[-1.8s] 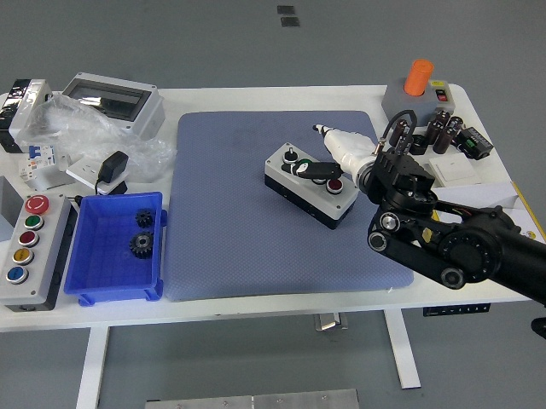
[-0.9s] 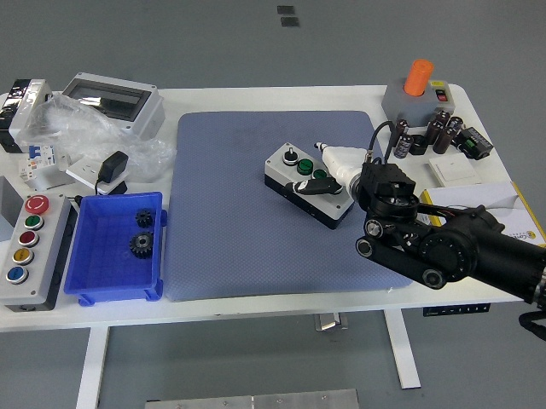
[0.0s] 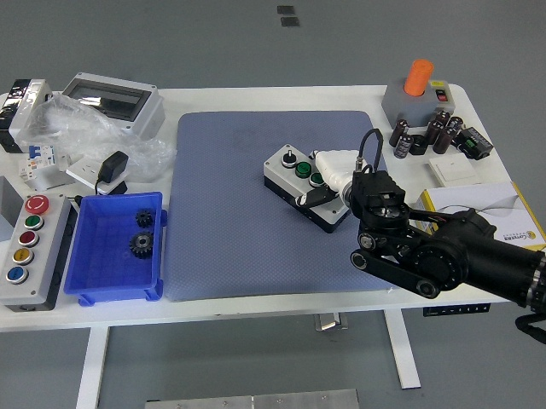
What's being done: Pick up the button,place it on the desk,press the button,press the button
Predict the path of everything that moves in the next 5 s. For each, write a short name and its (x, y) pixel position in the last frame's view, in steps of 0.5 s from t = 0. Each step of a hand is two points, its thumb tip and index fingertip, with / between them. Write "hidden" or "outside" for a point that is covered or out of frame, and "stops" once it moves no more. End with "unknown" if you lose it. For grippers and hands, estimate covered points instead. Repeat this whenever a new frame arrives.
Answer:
grey four-button control box: (309, 187) (306, 190) (299, 188) (264, 200) (247, 209) (253, 209) (259, 210) stops
white five-fingered robot hand: (296, 202)/(310, 156) (295, 204)/(308, 158) (287, 202)/(302, 156) (260, 220)/(260, 168) (249, 231)/(236, 177) (254, 230)/(241, 178) (260, 230)/(246, 180) (265, 225)/(246, 181) (268, 218)/(245, 183) (265, 232)/(242, 186) (261, 240)/(246, 176)

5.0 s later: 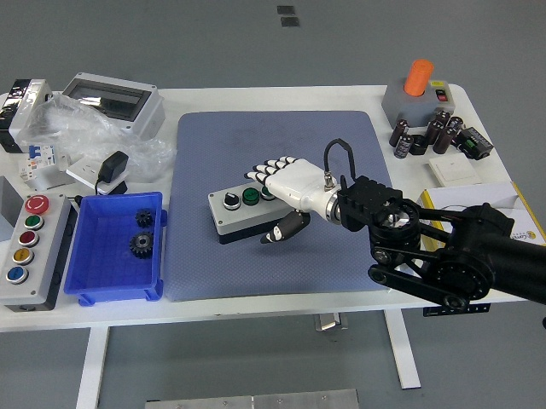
white five-fingered robot hand: (261, 240)/(246, 176) (267, 232)/(261, 170) (273, 231)/(273, 174) (278, 230)/(284, 178) (278, 220)/(286, 169) (304, 197)/(314, 135) (315, 213)/(299, 160) (310, 217)/(285, 187) (315, 220)/(293, 193) (319, 225)/(297, 197) (286, 182)/(262, 145)

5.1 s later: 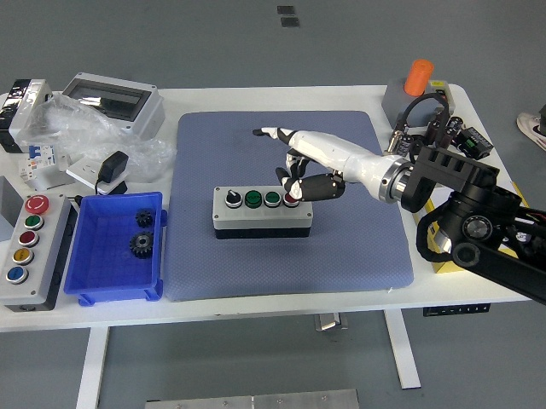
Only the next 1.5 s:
white five-fingered robot hand: (278, 171)/(253, 132) (250, 190)/(248, 124) (238, 219)/(240, 143) (236, 236)/(237, 164)

